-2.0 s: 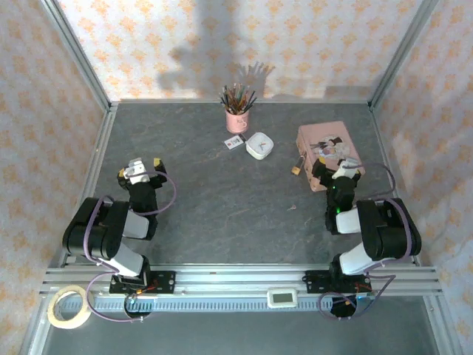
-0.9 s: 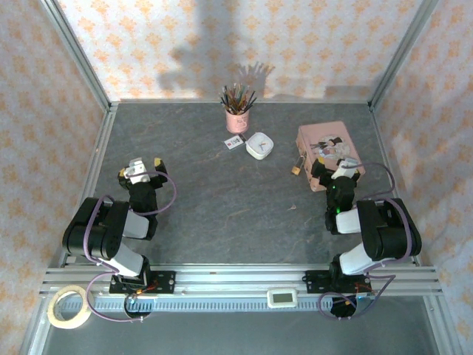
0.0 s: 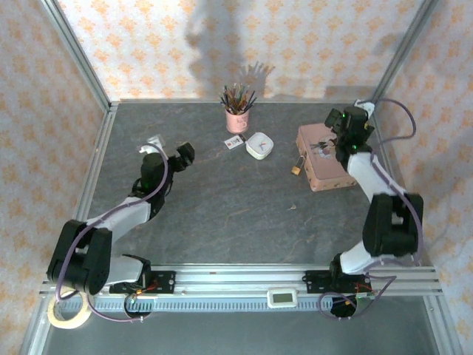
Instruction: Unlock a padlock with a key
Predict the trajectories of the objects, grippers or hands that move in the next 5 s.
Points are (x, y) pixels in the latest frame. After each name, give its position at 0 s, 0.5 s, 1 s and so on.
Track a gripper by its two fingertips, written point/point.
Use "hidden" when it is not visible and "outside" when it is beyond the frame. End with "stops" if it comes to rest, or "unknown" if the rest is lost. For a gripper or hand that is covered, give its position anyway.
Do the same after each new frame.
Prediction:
pink tin case: (329, 155) (329, 155) (307, 167) (298, 173) (289, 179) (285, 181) (286, 185) (280, 182) (274, 179) (272, 178) (261, 184)
brass padlock: (298, 167) (298, 167) (280, 182) (273, 189) (265, 197) (261, 200) (259, 203) (255, 203) (252, 202) (253, 204) (250, 213)
small metal key: (292, 208) (292, 208) (292, 208) (290, 214) (288, 221) (287, 223) stops
robot's left gripper: (171, 148)/(193, 143) (185, 160)/(203, 152) (187, 160)/(204, 151) (198, 162)/(215, 156) (235, 132)/(251, 132) (266, 152)/(281, 156) (258, 163)/(271, 166) (246, 173)/(258, 175) (221, 146)/(238, 148) (245, 160)/(260, 163) (235, 181)/(248, 183)
robot's right gripper: (332, 113)/(359, 119) (322, 128)/(343, 128) (297, 144)/(317, 139) (280, 156)/(299, 150) (295, 161)/(320, 168) (301, 174)/(321, 187) (307, 183)/(329, 196) (293, 191)/(310, 199) (288, 186)/(304, 190) (287, 182)/(303, 186) (283, 184)/(297, 186)

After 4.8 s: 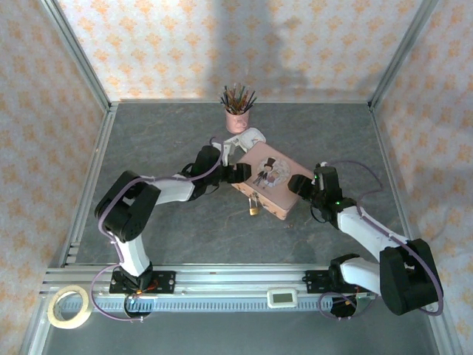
pink tin case: (271, 180) (245, 191) (211, 180) (192, 174) stops
brass padlock: (253, 207) (245, 221) (222, 210) (210, 203) stops
small metal key: (289, 226) (289, 226) (289, 226) (289, 226) (289, 226) hidden hidden hidden (253, 172) (250, 171) (245, 166)
robot's left gripper: (243, 168)/(256, 171) (214, 189)/(229, 190) (181, 195)/(198, 189) (171, 195)/(191, 185) (181, 155)/(201, 151) (228, 164)/(248, 165) (226, 165)/(245, 166) (226, 166)/(245, 167) (242, 168)/(250, 168) (250, 168)/(255, 169) (250, 168)/(250, 168)
robot's right gripper: (287, 182)/(302, 185) (263, 188)/(277, 188) (217, 165)/(230, 163) (193, 144)/(209, 139) (246, 177)/(263, 171) (282, 224)/(293, 224) (284, 226)/(290, 226) (278, 208)/(278, 208) (255, 173)/(255, 173) (246, 172)/(246, 172) (248, 167)/(256, 166)

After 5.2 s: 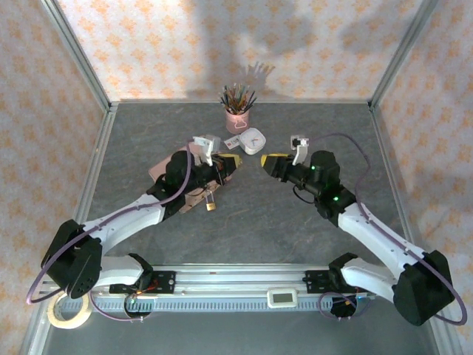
small metal key: (243, 162) (246, 174) (246, 174) (246, 173) (245, 173) (244, 172) (243, 169) (242, 163) (235, 172) stops
robot's left gripper: (243, 160)/(243, 160) (248, 174)/(248, 174) (248, 174)/(248, 174) (248, 172)/(248, 172) (248, 173)/(248, 173) (249, 169)/(249, 170) (222, 157)/(229, 155) (225, 160)/(231, 157) (238, 165)/(242, 164) (240, 162)/(240, 162) (243, 164)/(243, 164)
robot's right gripper: (258, 161)/(265, 157) (246, 177)/(248, 173) (244, 180)/(245, 175) (245, 181)/(246, 174) (245, 178)/(248, 172) (245, 176)/(245, 176) (241, 176)/(241, 176) (243, 168)/(243, 168) (235, 176)/(235, 176) stops

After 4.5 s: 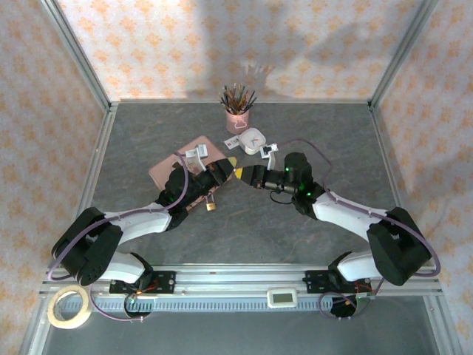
small metal key: (234, 170) (235, 170) (235, 171) (236, 171) (236, 171) (236, 171) (236, 171) (237, 170) (245, 173) (248, 178) (252, 180)
robot's left gripper: (240, 162)/(240, 162) (243, 164)/(243, 164) (243, 164)/(243, 164) (242, 163)/(242, 163) (242, 163)/(242, 163) (242, 162)/(242, 162) (242, 162)/(242, 162) (241, 161)/(241, 161) (212, 171)/(219, 169) (205, 207)/(214, 204) (212, 204)/(221, 201)
robot's right gripper: (233, 175)/(234, 175) (234, 174)/(234, 174) (235, 175)/(236, 174) (235, 176)/(236, 174) (235, 177)/(236, 176) (235, 177)/(236, 175) (234, 177)/(236, 175) (235, 175)/(235, 175) (247, 178)/(247, 178) (247, 185)/(247, 185) (252, 186)/(252, 186)

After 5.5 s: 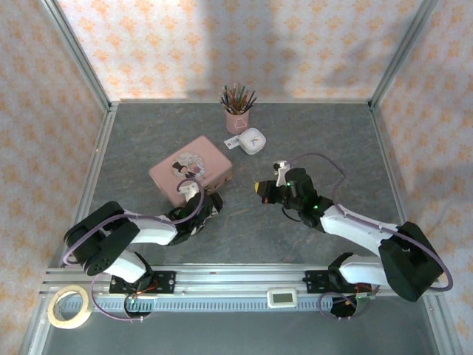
pink tin case: (191, 174) (190, 171) (189, 169) (184, 169) (183, 168) stops
small metal key: (255, 182) (245, 186) (235, 189) (221, 202) (217, 205) (216, 204) (215, 203) (215, 202) (216, 203) (216, 200) (215, 197)
robot's left gripper: (213, 202)/(223, 198) (219, 193)/(220, 193) (215, 186)/(216, 186) (212, 190)/(212, 190) (213, 187)/(213, 187) (213, 187)/(213, 186) stops
robot's right gripper: (253, 187)/(253, 187) (251, 186)/(251, 186) (236, 195)/(236, 195) (221, 209)/(221, 209) (219, 212)/(219, 212) (218, 211)/(218, 211) (216, 210)/(216, 210) (216, 208)/(216, 208) (217, 209)/(217, 209) (217, 207)/(217, 207) (216, 204)/(216, 204)

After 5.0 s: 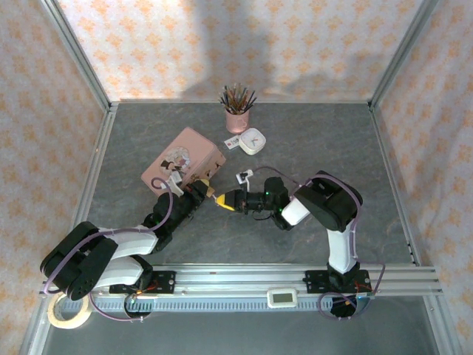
pink tin case: (183, 165) (183, 165) (181, 167) (179, 167) (177, 167) (177, 166) (182, 164) (188, 163) (193, 163) (198, 170) (198, 171)
brass padlock: (206, 188) (206, 189) (204, 188) (204, 187) (205, 187) (206, 188) (206, 185) (206, 186) (210, 189) (211, 198) (209, 203)
small metal key: (215, 197) (216, 197) (213, 195) (213, 195) (214, 194) (214, 194) (214, 190) (214, 192) (217, 195) (217, 209) (215, 212)
robot's left gripper: (213, 183)/(213, 183) (213, 184)/(213, 183) (210, 182)/(210, 182) (211, 182)/(211, 182) (213, 183)/(213, 183) (213, 183)/(214, 183) (211, 174)/(211, 174) (212, 180)/(213, 180) (215, 183)/(215, 183) (217, 193)/(218, 193) (214, 200)/(217, 200)
robot's right gripper: (216, 204)/(216, 204) (217, 201)/(217, 201) (214, 198)/(214, 198) (214, 199)/(214, 199) (213, 198)/(213, 198) (212, 197)/(213, 197) (212, 188)/(212, 188) (213, 193)/(213, 193) (215, 195)/(215, 197) (224, 180)/(229, 181) (236, 191)/(244, 190)

